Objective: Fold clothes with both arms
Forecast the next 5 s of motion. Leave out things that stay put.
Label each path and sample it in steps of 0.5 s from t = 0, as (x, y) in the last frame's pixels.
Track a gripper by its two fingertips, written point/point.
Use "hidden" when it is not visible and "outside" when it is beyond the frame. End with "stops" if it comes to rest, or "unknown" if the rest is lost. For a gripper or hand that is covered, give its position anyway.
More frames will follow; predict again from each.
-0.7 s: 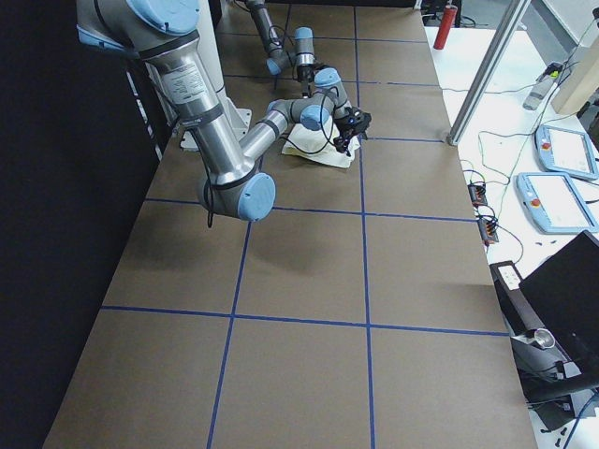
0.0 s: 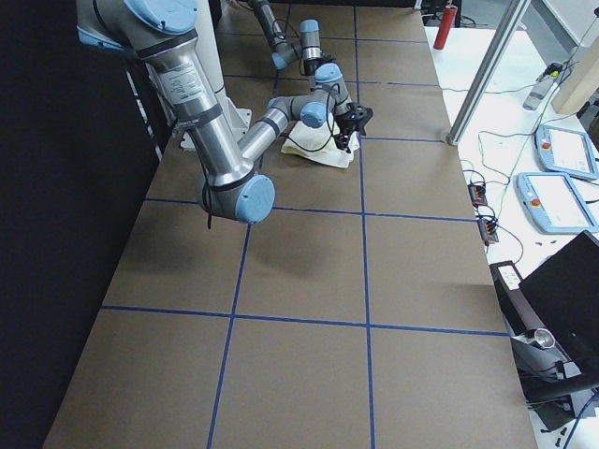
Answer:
robot's left gripper: (318, 104)/(316, 102) (330, 80)/(325, 82) (346, 45)/(339, 53) (366, 16)/(355, 26) outside/(372, 1) outside outside outside outside stops
robot's right gripper: (364, 137)/(350, 153) (367, 143)/(357, 161) (376, 154)/(371, 174) (374, 179)/(373, 202) (363, 215)/(365, 243) (339, 264)/(340, 298) (316, 290)/(314, 325) (315, 294)/(313, 328) (325, 286)/(325, 320) (329, 284)/(329, 317) (328, 284)/(329, 317)

